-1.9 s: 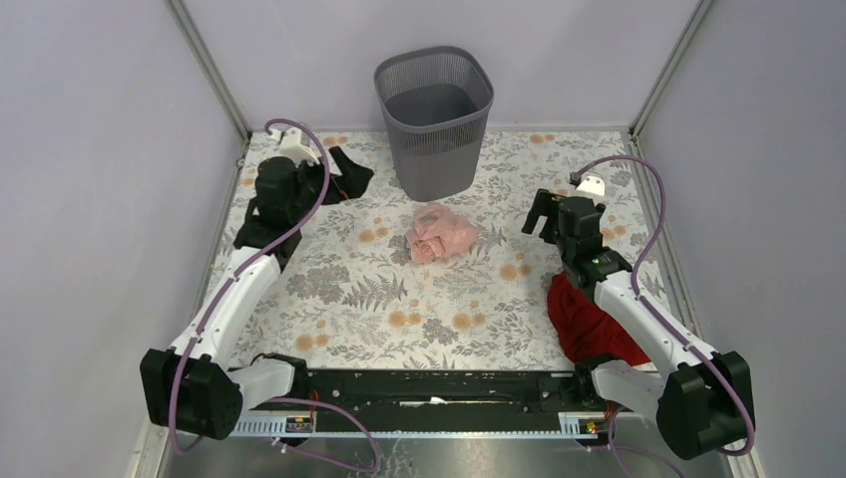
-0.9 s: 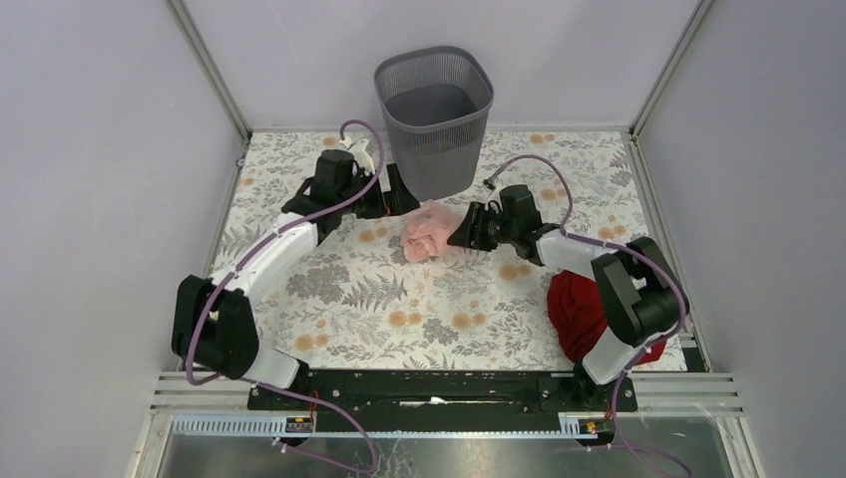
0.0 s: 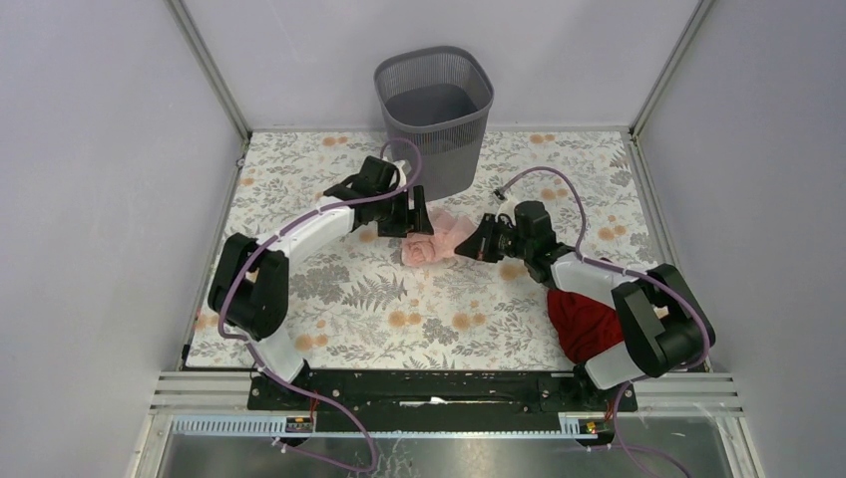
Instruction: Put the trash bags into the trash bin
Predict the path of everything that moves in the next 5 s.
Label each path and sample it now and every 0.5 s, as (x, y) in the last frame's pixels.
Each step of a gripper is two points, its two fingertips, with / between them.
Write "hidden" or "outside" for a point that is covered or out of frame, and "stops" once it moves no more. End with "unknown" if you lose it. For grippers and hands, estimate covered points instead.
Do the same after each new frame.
pink plastic trash bag: (436, 238) (438, 255) (430, 242) (438, 238) (455, 255) (450, 276) (431, 282) (409, 281) (391, 281) (396, 295) (400, 296)
robot's left gripper: (407, 234)/(432, 231) (419, 235)/(419, 235) (424, 210)/(424, 210) (432, 216)/(432, 216) (454, 239)/(454, 239) (418, 259)/(418, 259) (377, 309)/(377, 309) (365, 294)/(365, 294) (356, 288)/(356, 288) (357, 295)/(357, 295) (358, 295)/(358, 295)
robot's right gripper: (456, 250)/(456, 250) (465, 282)/(466, 282) (467, 272)/(490, 269) (457, 256)/(482, 255) (469, 245)/(497, 243) (488, 245)/(520, 242) (465, 273)/(489, 271) (418, 308)/(441, 301) (402, 309)/(429, 295) (420, 301)/(446, 290) (423, 328)/(441, 317)

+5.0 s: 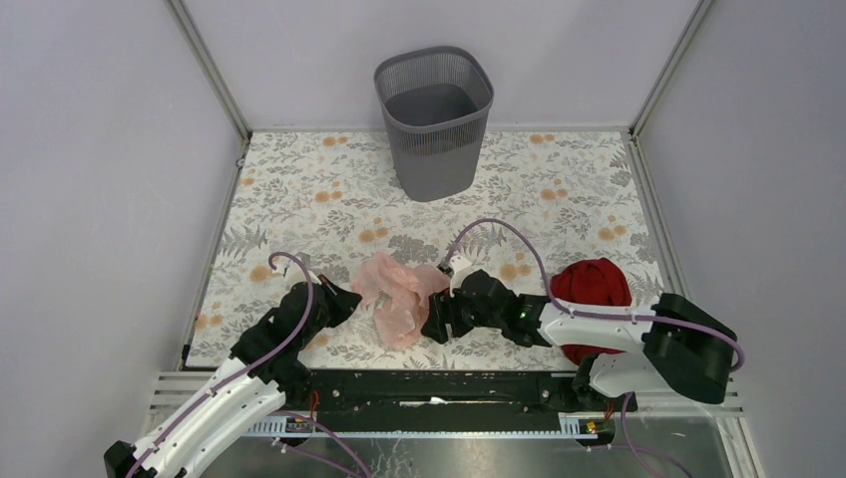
pink plastic trash bag: (400, 296) (402, 289) (417, 228) (423, 251) (419, 187) (412, 228) (413, 266) stops
robot's left gripper: (358, 295)/(358, 295) (358, 296)/(358, 296) (341, 252)/(341, 252) (338, 234)/(338, 234) (327, 192)/(327, 192) (356, 294)/(356, 294) (356, 279)/(356, 279) (355, 286)/(355, 286) (357, 287)/(357, 287) (361, 289)/(361, 289) (351, 277)/(351, 277)
robot's right gripper: (422, 330)/(441, 318) (427, 317)/(428, 316) (477, 259)/(477, 259) (479, 235)/(479, 235) (481, 193)/(481, 193) (473, 301)/(476, 300) (460, 254)/(493, 247) (470, 247)/(484, 246) (451, 256)/(469, 253) (451, 253)/(451, 253) (484, 237)/(484, 237)

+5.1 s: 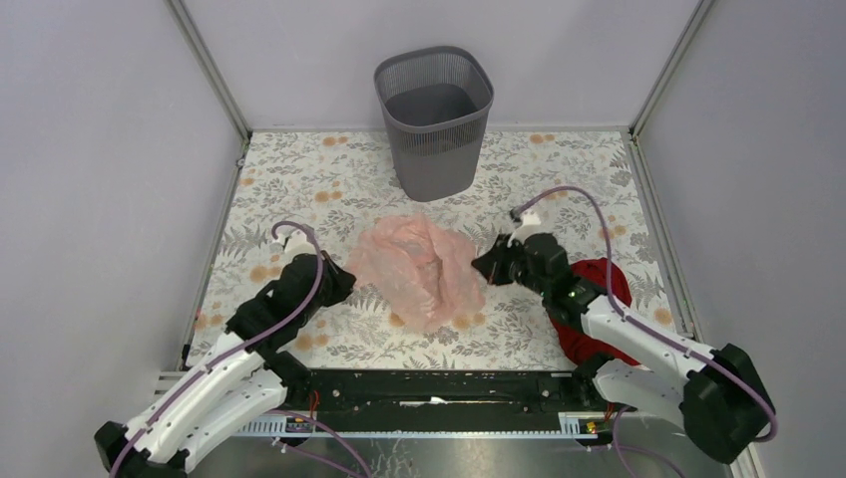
pink plastic trash bag: (418, 271) (409, 287) (407, 290) (411, 280) (417, 267) (425, 196) (434, 222) (435, 159) (440, 201) (442, 195) (438, 167)
robot's left gripper: (353, 276)/(353, 276) (352, 277)/(352, 277) (349, 279)/(349, 279) (349, 280)/(349, 280) (349, 279)/(349, 279) (298, 176)/(298, 176) (362, 223)/(362, 223) (374, 290)/(374, 290) (318, 163)/(318, 163) (378, 234)/(378, 234) (363, 253)/(363, 253)
robot's right gripper: (473, 261)/(473, 261) (456, 298)/(470, 295) (468, 302)/(482, 302) (452, 303)/(460, 301) (470, 279)/(470, 279) (544, 174)/(544, 174) (497, 229)/(497, 229) (487, 295)/(487, 295) (541, 175)/(541, 175) (492, 268)/(492, 268) (494, 255)/(494, 255)

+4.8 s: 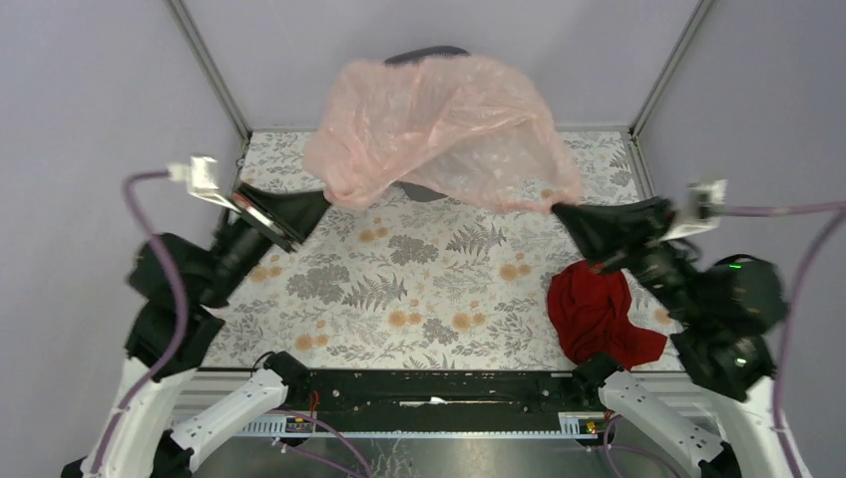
pink plastic trash bag: (440, 129) (435, 242) (444, 218) (427, 213) (400, 249) (411, 262) (427, 259) (455, 255) (450, 256) (467, 265) (487, 275)
robot's left gripper: (342, 187)/(342, 187) (344, 217)/(344, 217) (365, 224)/(365, 224) (348, 193)/(348, 193) (332, 164)/(332, 164) (411, 189)/(411, 189) (445, 205)/(445, 205) (453, 210)/(453, 210) (451, 204)/(465, 204) (366, 132)/(399, 119) (366, 122)/(395, 109)
robot's right gripper: (544, 199)/(544, 199) (498, 220)/(498, 220) (503, 270)/(503, 270) (500, 244)/(500, 244) (492, 212)/(492, 212) (445, 213)/(445, 213) (444, 224)/(448, 219) (442, 221)/(455, 207) (455, 215)/(455, 215) (501, 235)/(501, 235) (513, 247)/(513, 247)

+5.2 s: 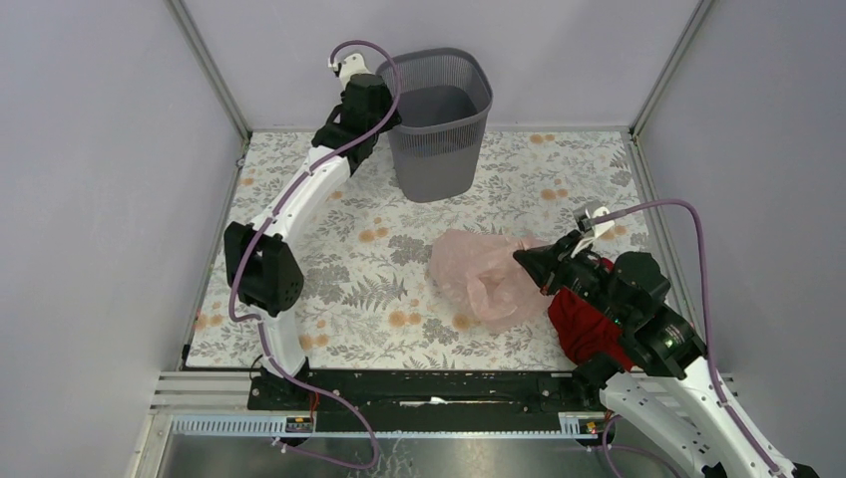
pink plastic trash bag: (490, 277) (493, 276) (498, 272) (544, 216) (521, 149) (446, 123) (458, 151) (433, 144) (427, 150) (435, 181) (423, 175)
grey slotted trash bin: (434, 124) (439, 140) (419, 180) (422, 207) (430, 223) (435, 232) stops
robot's left gripper: (376, 114)/(390, 108) (378, 120)/(378, 120) (358, 153)/(358, 153) (353, 185)/(353, 185) (372, 195)/(375, 194) (350, 204)/(378, 199) (308, 192)/(348, 190) (295, 181)/(335, 181) (271, 191)/(312, 195) (280, 186)/(321, 192) (285, 194)/(325, 198)
robot's right gripper: (515, 251)/(515, 251) (522, 248)/(522, 248) (519, 238)/(519, 238) (587, 158)/(587, 158) (488, 43)/(488, 43) (504, 73)/(504, 73) (528, 124)/(528, 124) (457, 63)/(457, 63) (511, 70)/(511, 70) (520, 125)/(520, 125) (479, 130)/(479, 130)

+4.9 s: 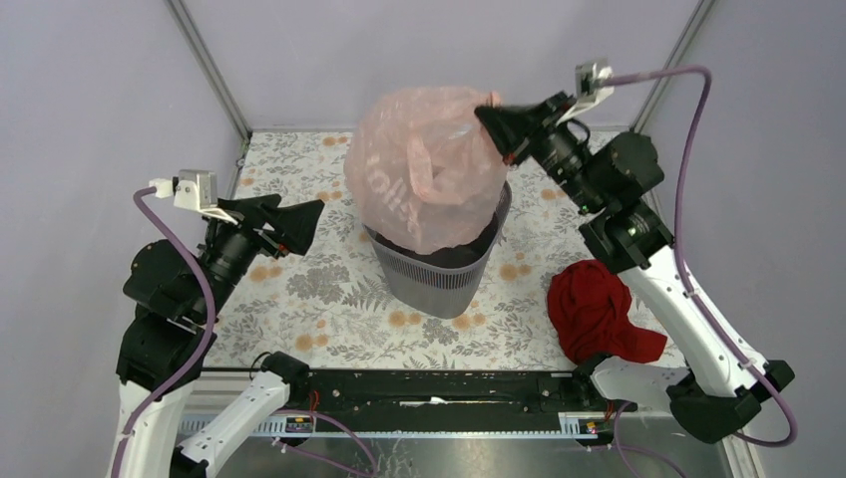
pink plastic trash bag: (426, 168) (429, 189) (437, 202) (436, 211) (437, 219) (438, 217) (438, 216) (436, 217) (432, 212) (432, 217) (434, 227)
robot's left gripper: (283, 193)/(323, 198) (325, 169)/(362, 167) (395, 172)/(418, 172) (384, 177)/(421, 177) (342, 174)/(381, 174) (408, 170)/(439, 186) (420, 174)/(421, 174) (403, 181)/(403, 181) (361, 170)/(361, 170) (345, 200)/(345, 200) (339, 224)/(339, 224)
robot's right gripper: (478, 107)/(478, 107) (510, 157)/(510, 157) (496, 170)/(496, 170) (480, 168)/(480, 168) (455, 179)/(455, 179) (447, 168)/(447, 168) (451, 174)/(463, 170) (460, 184)/(492, 175) (500, 185)/(500, 185) (509, 224)/(509, 224) (496, 269)/(496, 269)

